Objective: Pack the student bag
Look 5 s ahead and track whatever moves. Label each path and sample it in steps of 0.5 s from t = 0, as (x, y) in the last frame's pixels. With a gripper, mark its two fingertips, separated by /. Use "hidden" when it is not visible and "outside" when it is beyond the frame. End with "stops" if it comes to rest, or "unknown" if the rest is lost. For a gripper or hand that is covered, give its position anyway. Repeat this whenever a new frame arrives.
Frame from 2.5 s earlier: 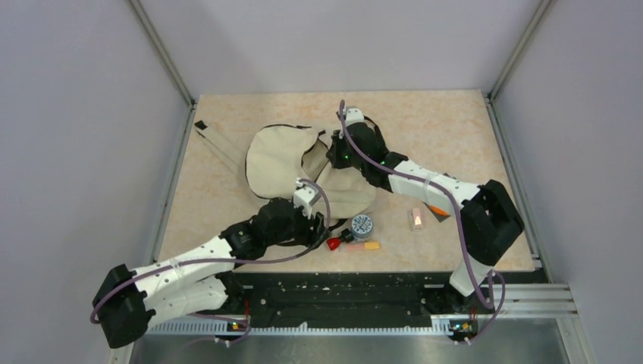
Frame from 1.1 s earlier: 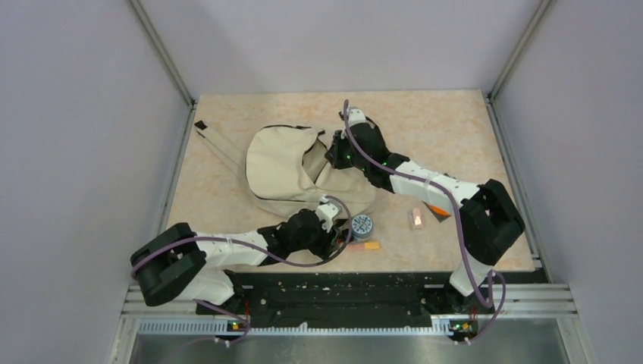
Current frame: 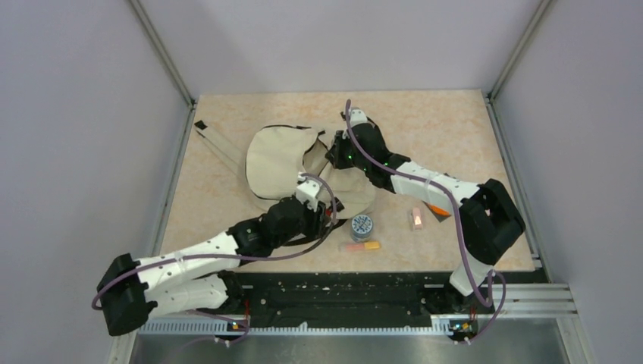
red and black stamp: (334, 209) hidden hidden hidden hidden hidden hidden hidden hidden (325, 173) (327, 173)
robot's left gripper: (319, 212)/(329, 217) (284, 165)/(297, 167) (297, 162)/(309, 165) (300, 163)/(311, 166) (314, 164)/(325, 168) (316, 165)/(328, 169) (308, 164)/(325, 170) (317, 183)/(334, 196) (336, 219)/(358, 231) (350, 221)/(374, 234) (354, 219)/(379, 232)

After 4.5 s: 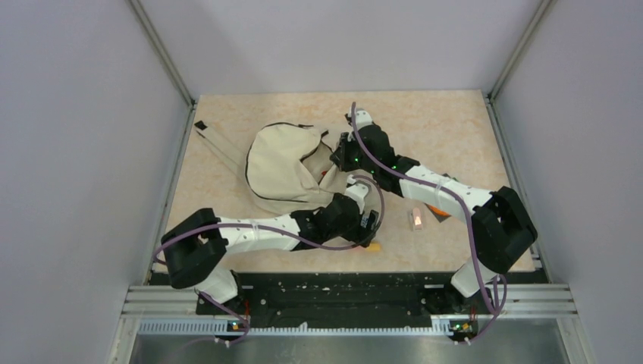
round blue patterned jar: (362, 227) hidden hidden hidden (305, 147) (315, 151) (321, 157) (322, 163) (320, 165) (326, 163) hidden
robot's left gripper: (351, 221)/(375, 233) (354, 219)/(379, 232) (354, 220)/(373, 230) (331, 199)/(352, 209) (285, 147)/(306, 147) (297, 151)/(312, 144) (315, 157)/(326, 149) (312, 162)/(330, 153) (302, 165)/(319, 160) (323, 162)/(328, 161) (334, 157)/(338, 157)

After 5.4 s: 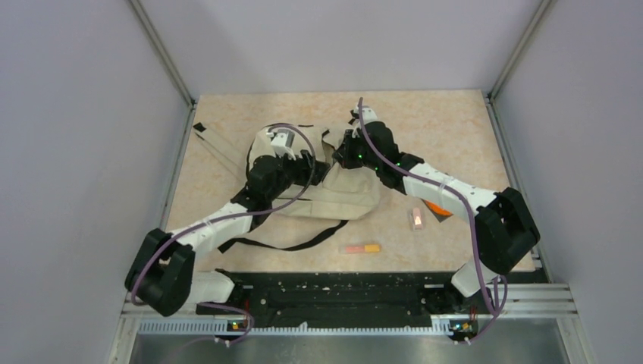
robot's left gripper: (312, 162)/(329, 165) (329, 203)/(346, 221) (341, 231)/(352, 253) (350, 234)/(359, 254) (353, 237)/(359, 253) (352, 238)/(357, 246) (335, 198)/(342, 204) (334, 184)/(342, 191) (346, 229)/(355, 247) (354, 233)/(361, 252) (359, 237)/(363, 247)

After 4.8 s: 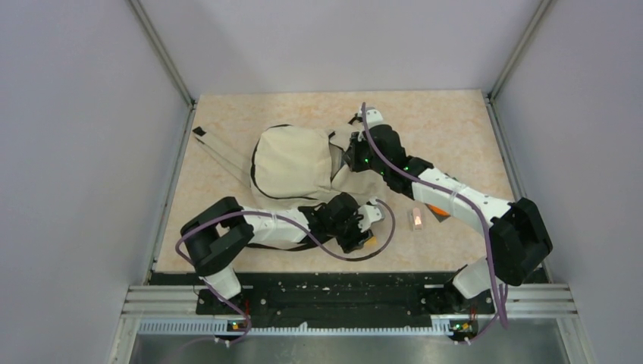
pink and orange highlighter: (358, 243) (354, 242) (345, 227) (331, 187) (324, 163) (330, 168) (338, 166) (338, 166) (336, 164) hidden hidden
robot's left gripper: (356, 233)/(362, 247) (358, 239)/(360, 245) (350, 226)/(355, 231) (318, 184)/(324, 187) (324, 167)/(330, 168) (330, 163)/(336, 163) (342, 149)/(347, 148) (330, 155)/(345, 153) (313, 155)/(332, 155) (308, 167)/(330, 169) (295, 175)/(319, 176)
robot's right gripper: (344, 155)/(344, 155) (344, 155)/(344, 155) (345, 156)/(345, 156) (345, 156)/(345, 155) (345, 155)/(346, 155) (344, 157)/(344, 157) (345, 156)/(346, 156) (345, 156)/(345, 156) (343, 154)/(348, 153) (357, 154)/(383, 150) (401, 197)/(428, 201)

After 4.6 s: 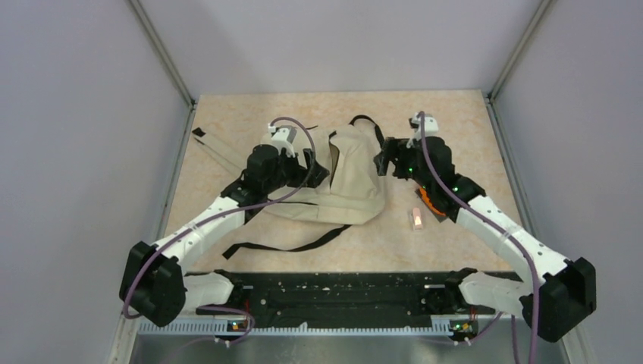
small pink and white stapler: (416, 218) hidden hidden (404, 179) (370, 155) (347, 154) (329, 156) (326, 162) (323, 169) hidden hidden
robot's left gripper: (306, 169)/(328, 171) (293, 176)/(318, 178) (293, 176)/(318, 178) (300, 168)/(324, 167) (306, 155)/(330, 153) (310, 148)/(327, 145) (319, 148)/(319, 148) (319, 154)/(319, 154) stops
robot's right gripper: (376, 158)/(402, 156) (404, 206)/(429, 210) (410, 217)/(419, 218) (403, 179)/(408, 179) (369, 152)/(374, 151) (347, 152)/(352, 150) (327, 154)/(332, 153) (326, 157)/(331, 155) (316, 170)/(321, 168) (327, 174)/(332, 172) (336, 174)/(342, 172)

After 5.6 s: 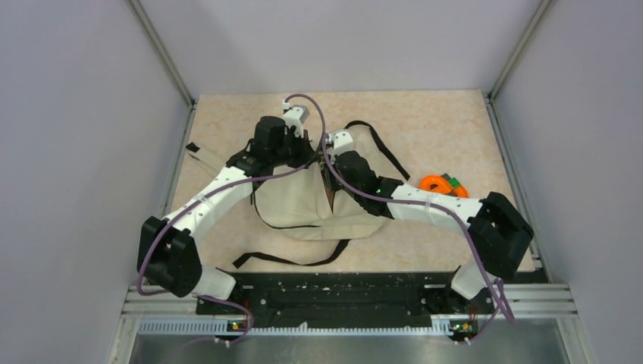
robot's left gripper: (318, 157)/(318, 157) (317, 156)/(317, 156) (316, 156)/(316, 156) (301, 146)/(316, 148) (297, 154)/(315, 154) (294, 155)/(312, 154) (295, 151)/(313, 149) (306, 146)/(323, 142) stops
robot's right gripper: (323, 171)/(328, 169) (317, 170)/(337, 163) (330, 157)/(348, 150) (329, 137)/(348, 132) (319, 140)/(334, 140) (315, 136)/(317, 137) (323, 143)/(323, 143) (324, 146)/(324, 146) (331, 167)/(331, 167) (336, 184)/(336, 184) (323, 148)/(333, 144)

